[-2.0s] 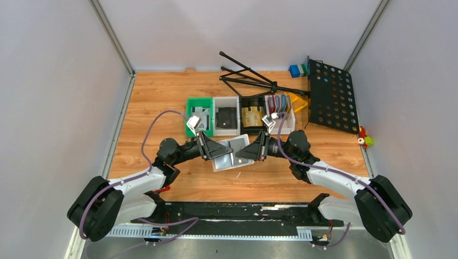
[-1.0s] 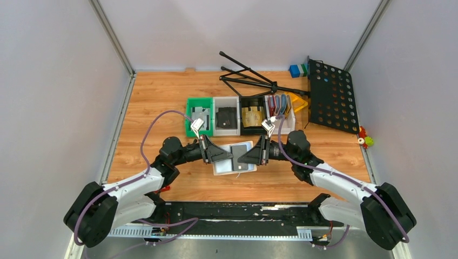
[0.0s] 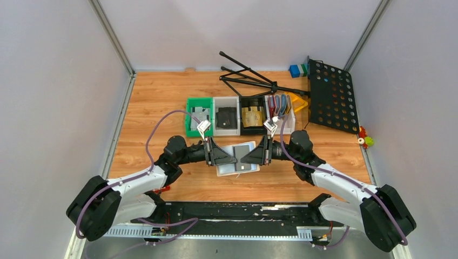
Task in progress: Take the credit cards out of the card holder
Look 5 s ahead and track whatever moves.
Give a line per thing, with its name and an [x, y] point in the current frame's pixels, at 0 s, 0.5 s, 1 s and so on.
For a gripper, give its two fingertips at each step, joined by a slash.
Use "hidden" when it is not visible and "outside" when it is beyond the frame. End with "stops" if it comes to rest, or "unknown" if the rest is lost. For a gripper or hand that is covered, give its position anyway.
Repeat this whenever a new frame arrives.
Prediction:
beige card holder with clear sleeves: [237, 159] [236, 158] [235, 157] [237, 158] [237, 158] [236, 158] [235, 159] [237, 159] [244, 157] [252, 154] [251, 163]
black credit card: [243, 158] [241, 157] [239, 157] [239, 157] [240, 157] [240, 158] [238, 159] [236, 159] [230, 155] [222, 149] [220, 130]
robot's left gripper: [236, 160]/[236, 160] [236, 158]/[236, 158] [232, 158]/[232, 158] [230, 158]/[230, 158] [232, 159]/[233, 158] [235, 158]/[235, 158] [233, 160]/[233, 160] [231, 159]/[231, 159] [229, 159]/[229, 159] [216, 149]/[216, 149] [216, 130]/[216, 130]
robot's right gripper: [241, 160]/[241, 160] [240, 159]/[241, 159] [242, 161]/[242, 161] [243, 160]/[243, 160] [243, 161]/[243, 161] [243, 161]/[243, 162] [245, 160]/[245, 160] [246, 160]/[246, 160] [248, 159]/[249, 159] [260, 156]/[260, 156] [258, 165]/[258, 165]

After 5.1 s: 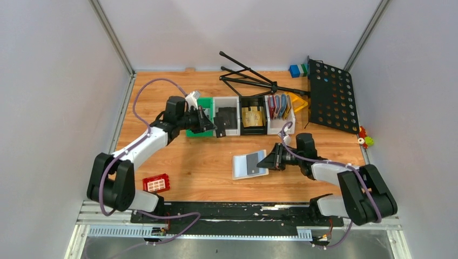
beige card holder with clear sleeves: [250, 165] [248, 166] [246, 166] [244, 167] [244, 167] [244, 167] [244, 167] [244, 167] [240, 169] [236, 170] [236, 170]
black credit card: [220, 127] [222, 124] [224, 121] [226, 118] stops
robot's left gripper: [216, 128]/[216, 128] [222, 116]/[222, 116] [220, 118]/[222, 118] [214, 123]/[222, 123] [214, 168]/[224, 170] [213, 169]/[222, 170] [214, 170]/[223, 171] [217, 171]/[225, 172] [216, 172]/[226, 173] [218, 164]/[230, 170] [219, 155]/[232, 165]
robot's right gripper: [257, 165]/[257, 165] [251, 166]/[253, 166] [255, 158]/[267, 158] [259, 164]/[272, 164] [264, 163]/[278, 162] [263, 163]/[276, 162] [266, 165]/[276, 164] [265, 161]/[270, 160] [260, 159]/[260, 159] [254, 163]/[254, 163] [251, 162]/[251, 162]

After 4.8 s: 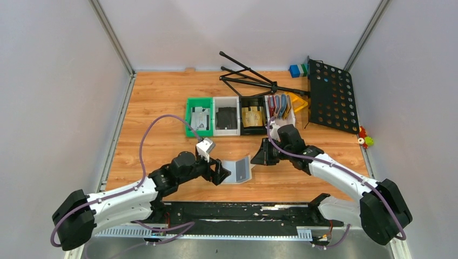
robot's left gripper: [216, 162]/[230, 171] [220, 153]/[233, 165] [223, 149]/[233, 160] [233, 147]/[241, 158] [237, 152]/[244, 162] [214, 159]/[228, 166] [211, 177]/[224, 176] [221, 175]/[231, 173] [224, 176]/[232, 173] [225, 176]/[232, 174] [220, 176]/[229, 174]
robot's right gripper: [252, 162]/[252, 162] [250, 162]/[250, 162] [253, 158]/[253, 158] [252, 158]/[252, 158] [250, 162]/[250, 162] [249, 162]/[249, 162] [251, 163]/[251, 163] [253, 169]/[253, 169] [253, 170]/[253, 170] [253, 169]/[259, 168] [257, 168]/[273, 166]

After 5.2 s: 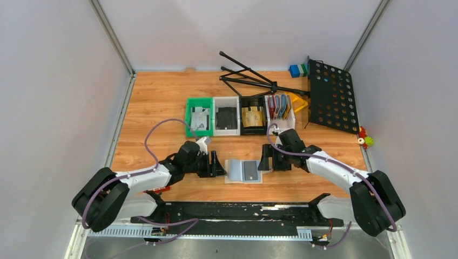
beige card holder with clear sleeves: [243, 171] [240, 172] [238, 172] [236, 173] [235, 173] [235, 171] [237, 170] [236, 170] [236, 169] [234, 166] [233, 167]
robot's left gripper: [217, 174]/[227, 173] [217, 172]/[224, 173] [226, 166]/[237, 178] [233, 171]/[241, 190] [237, 175]/[245, 190] [237, 176]/[243, 184] [237, 177]/[242, 183] [238, 177]/[244, 186] [225, 164]/[237, 175] [215, 159]/[225, 164] [220, 167]/[226, 170]
robot's right gripper: [259, 169]/[272, 169] [258, 170]/[260, 170] [257, 172]/[257, 172] [251, 169]/[251, 169] [249, 169]/[249, 169] [248, 171]/[252, 173] [243, 168]/[255, 174] [242, 170]/[247, 172] [246, 169]/[247, 169] [245, 164]/[245, 164] [244, 165]/[244, 165]

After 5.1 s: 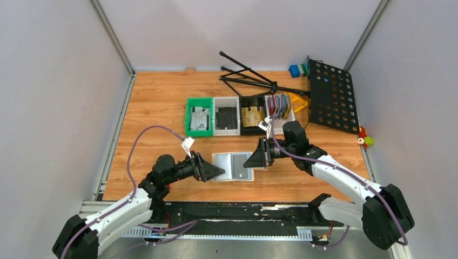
beige card holder with clear sleeves: [233, 167] [231, 166] [228, 164] [224, 163] [223, 158] [224, 148] [227, 147] [228, 148] stops
robot's left gripper: [218, 168]/[224, 170] [218, 169]/[222, 170] [221, 167]/[221, 167] [220, 167]/[220, 167] [219, 162]/[219, 162] [218, 151]/[218, 151] [217, 151]/[217, 151] [218, 153]/[218, 153] stops
robot's right gripper: [244, 165]/[244, 165] [243, 165]/[243, 165] [242, 170]/[246, 170] [243, 169]/[248, 168] [244, 171]/[251, 172] [238, 153]/[241, 155] [243, 149]/[242, 148] [244, 151]/[245, 150] [246, 152]/[246, 151] stops

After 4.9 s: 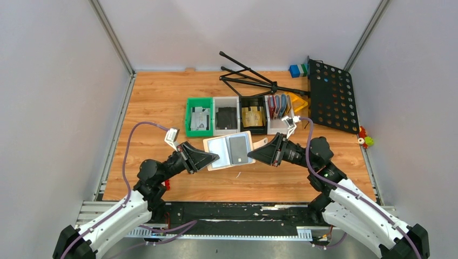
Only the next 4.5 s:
beige card holder with clear sleeves: [229, 150] [229, 150] [230, 152] [232, 154] [232, 156] [232, 158] stops
robot's left gripper: [219, 155]/[219, 155] [220, 155]/[220, 155] [222, 156]/[222, 156] [226, 158]/[226, 158] [227, 160]/[227, 160] [228, 161]/[228, 161] [224, 161]/[229, 164] [224, 163]/[232, 167] [227, 167]/[237, 172] [230, 168]/[239, 172]
robot's right gripper: [248, 154]/[248, 154] [246, 153]/[246, 153] [244, 155]/[244, 155] [241, 159]/[242, 159] [237, 163]/[239, 162] [232, 166]/[233, 166] [235, 167]/[236, 167] [233, 166]/[234, 166] [242, 167]/[243, 167] [244, 167]/[245, 166]

